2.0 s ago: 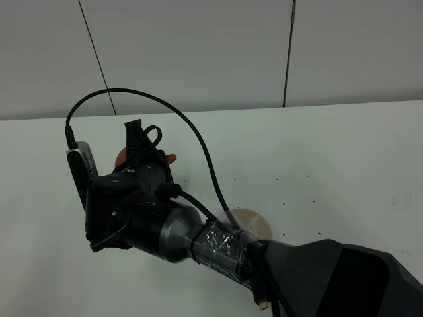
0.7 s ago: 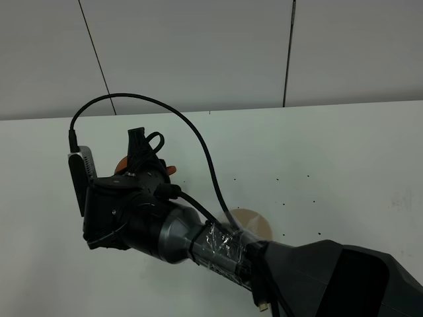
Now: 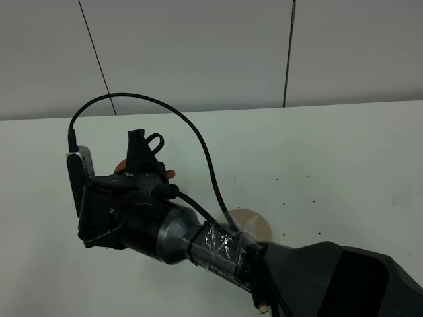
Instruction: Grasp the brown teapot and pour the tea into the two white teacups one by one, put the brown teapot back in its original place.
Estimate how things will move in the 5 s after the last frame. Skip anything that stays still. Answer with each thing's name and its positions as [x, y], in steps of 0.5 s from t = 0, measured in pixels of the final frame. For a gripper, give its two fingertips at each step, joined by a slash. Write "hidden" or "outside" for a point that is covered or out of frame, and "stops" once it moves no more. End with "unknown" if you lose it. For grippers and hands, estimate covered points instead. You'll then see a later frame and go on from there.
brown teapot: [138, 176] [123, 172] [116, 173] [110, 174] [118, 158] [158, 180] [188, 199] [190, 202] [184, 203] [184, 212] [187, 202]
black robot gripper: [160, 179]/[159, 169] [145, 179]/[146, 169] [138, 184]/[141, 176] [132, 189]/[136, 181] [140, 172]/[144, 164] [181, 192]/[185, 184] [211, 213]/[215, 205] [213, 217]/[217, 209] [206, 218]/[211, 210] [207, 226]/[212, 218] [210, 214]/[214, 207]

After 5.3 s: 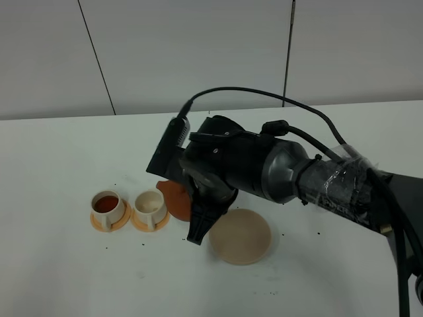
brown teapot: [189, 196] [185, 187] [181, 179] [178, 172] [175, 175] [173, 178] [177, 179] [182, 179] stops
black robot gripper: [211, 208]/[215, 200] [208, 198]/[211, 189] [205, 188]/[207, 179] [202, 180]/[203, 170] [199, 180]/[199, 170] [198, 180]/[196, 170] [201, 181]/[200, 171] [205, 182]/[204, 172] [207, 182]/[206, 172] stops

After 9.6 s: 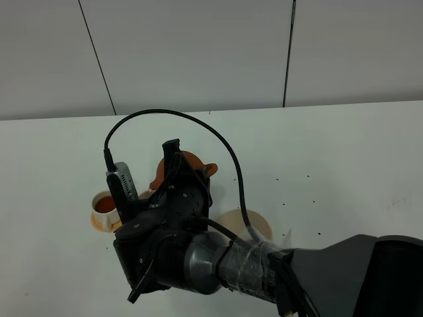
brown teapot: [182, 174] [182, 172] [183, 171] [184, 172] [182, 175] [178, 178] [177, 178] [177, 181] [172, 184] [180, 178] [177, 190]
black robot gripper: [206, 176]/[204, 168] [206, 174]/[203, 165] [206, 173]/[204, 165] [207, 174]/[205, 166] [205, 177]/[202, 169] [201, 180]/[197, 171] [200, 180]/[197, 172] [201, 184]/[198, 175] [197, 186]/[194, 177] [203, 185]/[204, 176] [199, 201]/[203, 193]

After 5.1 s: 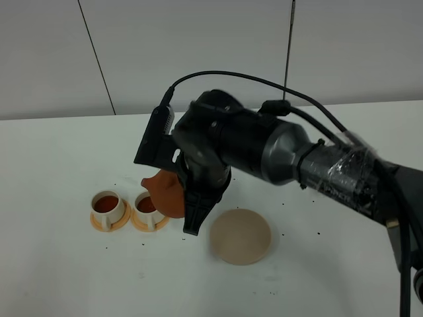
brown teapot: [176, 192] [179, 197] [190, 195] [202, 186] [223, 192] [242, 218] [243, 228] stops
black robot gripper: [198, 205]/[202, 197] [205, 209]/[209, 201] [215, 208]/[219, 200] [227, 199]/[231, 191] [245, 209]/[250, 201] [260, 236]/[266, 229] [262, 247]/[267, 240] [260, 249]/[266, 243] [258, 249]/[264, 242] [255, 251]/[269, 238] [259, 223]/[276, 204]

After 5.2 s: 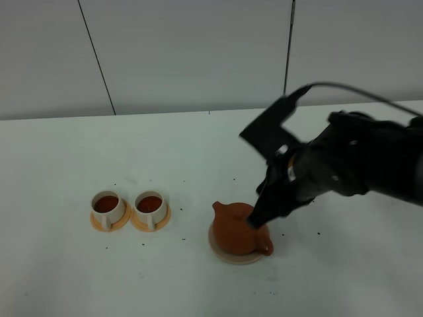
black robot gripper: [260, 210]/[279, 190] [323, 155]/[345, 117] outside outside outside outside outside outside outside outside outside

